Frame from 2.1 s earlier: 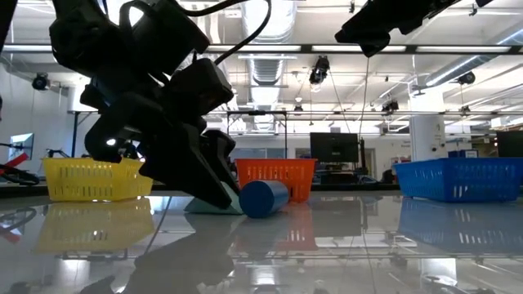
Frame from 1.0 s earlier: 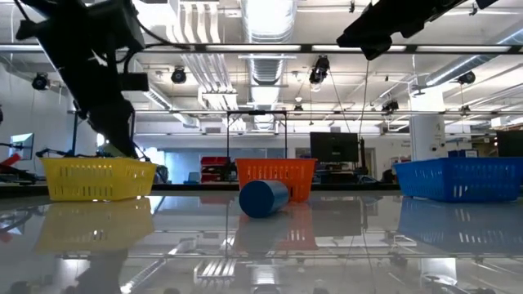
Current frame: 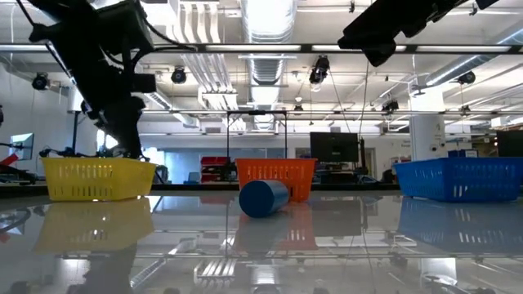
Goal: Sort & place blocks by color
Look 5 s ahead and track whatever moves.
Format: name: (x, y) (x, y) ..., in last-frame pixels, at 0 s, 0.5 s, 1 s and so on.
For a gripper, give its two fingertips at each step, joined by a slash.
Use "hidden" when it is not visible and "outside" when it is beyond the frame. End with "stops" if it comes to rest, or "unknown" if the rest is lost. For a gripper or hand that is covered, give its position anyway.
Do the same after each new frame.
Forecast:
robot's left gripper: (133, 148)/(139, 151) (160, 122)/(166, 121) (211, 63)/(217, 59) (208, 74)/(213, 71) stops
robot's right gripper: (345, 36)/(340, 43) (376, 58)/(373, 69) (495, 51)/(495, 69) outside outside outside outside outside outside outside (447, 40)/(456, 57)

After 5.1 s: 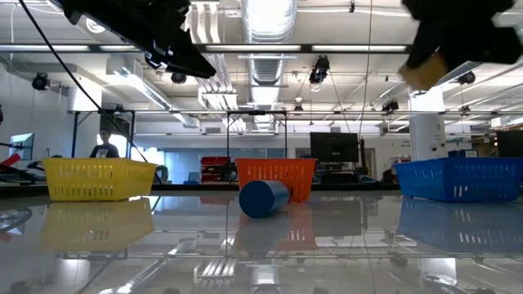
orange block: (423, 71) (429, 123) hidden hidden hidden hidden hidden hidden hidden hidden hidden
robot's left gripper: (207, 73)/(212, 71) (207, 73)/(212, 71) (207, 73)/(212, 71) (207, 73)/(212, 71) (207, 73)/(212, 71) (207, 73)/(212, 71) (222, 63)/(228, 53) (215, 96)/(227, 84) (236, 129)/(249, 121) (254, 163)/(279, 153) (260, 184)/(287, 176)
robot's right gripper: (419, 66)/(428, 78) (420, 130)/(430, 128) (421, 142)/(436, 138) (403, 135)/(419, 134) (355, 112)/(368, 119) (346, 105)/(355, 112) (322, 66)/(325, 72) (318, 53)/(318, 55) (351, 41)/(349, 44) (360, 44)/(358, 46) (360, 44)/(358, 47)

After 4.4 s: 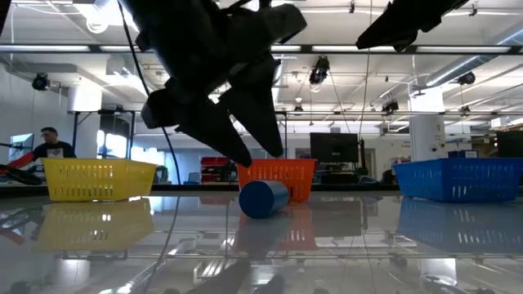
blue cylinder block: (264, 198) (263, 199) (262, 199) (267, 160) (272, 135) (274, 134) (271, 145) (271, 148) hidden hidden hidden
robot's left gripper: (249, 161)/(274, 152) (261, 174)/(288, 165) (255, 206)/(283, 202) (258, 206)/(275, 205) (275, 118)/(282, 115) (271, 136)/(275, 137) (269, 148)/(273, 150) (269, 148)/(274, 150) (263, 157)/(268, 160) (269, 140)/(276, 141) (269, 74)/(274, 68)
robot's right gripper: (360, 42)/(358, 45) (360, 44)/(358, 47) (360, 44)/(358, 47) (360, 44)/(358, 47) (361, 47)/(359, 49) (362, 48)/(360, 50) (362, 48)/(360, 50) (362, 48)/(360, 50) (362, 48)/(360, 50) (362, 48)/(360, 50) (367, 58)/(366, 61)

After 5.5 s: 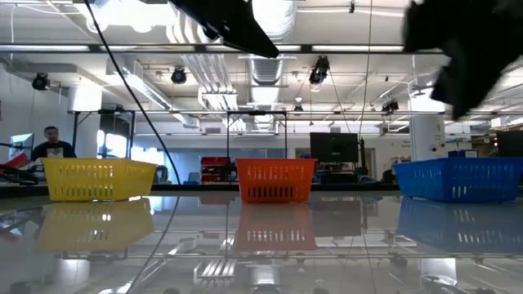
teal block: hidden hidden hidden hidden hidden (444, 51) (369, 25) (324, 8) stops
robot's left gripper: (268, 53)/(273, 53) (259, 51)/(264, 50) (259, 51)/(264, 50) (259, 51)/(264, 50) (260, 50)/(264, 49) (271, 18)/(277, 9) outside outside outside (323, 2)/outside (325, 1)/outside
robot's right gripper: (449, 105)/(446, 110) outside outside outside outside (462, 79)/(443, 80) outside (317, 5)/(313, 15) (320, 0)/(314, 11) (319, 2)/(314, 12) (320, 1)/(313, 15)

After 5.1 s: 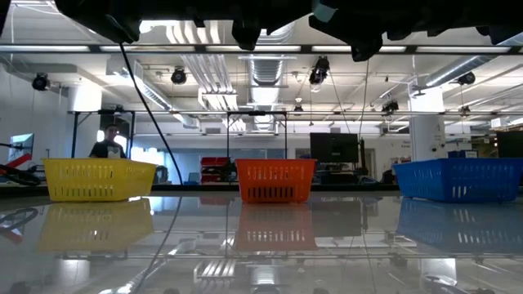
teal block: (325, 9) (214, 85) (129, 139) hidden hidden hidden hidden hidden hidden hidden hidden
robot's left gripper: (325, 1)/outside (261, 90)/(268, 89) (121, 141)/(130, 144) (102, 150)/(119, 157) (132, 136)/(145, 142) (202, 74)/(197, 70) (161, 77)/(161, 77) (142, 91)/(141, 91) (139, 88)/(138, 87) (139, 89)/(138, 88) (140, 98)/(140, 98)
robot's right gripper: outside/(311, 19) (330, 39)/(330, 53) (333, 48)/(333, 60) (333, 48)/(333, 60) (338, 54)/(335, 64) (334, 40)/(329, 47) (344, 60)/(342, 62) (390, 66)/(386, 69) (408, 70)/(405, 72) (414, 85)/(411, 87) (413, 91)/(411, 92)

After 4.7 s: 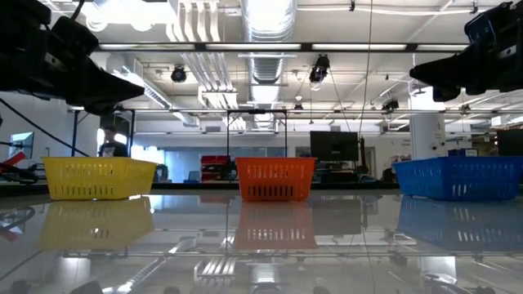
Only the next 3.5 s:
yellow plastic basket: (99, 179) (99, 179) (99, 179) (99, 179) (101, 176) (104, 175) (110, 175) (111, 176)
robot's left gripper: (139, 91)/(139, 91) (140, 103)/(140, 103) (140, 119)/(139, 119) (136, 143)/(136, 143) (131, 165)/(130, 165) (134, 161)/(134, 161) (136, 157)/(136, 157) (136, 157)/(136, 157)

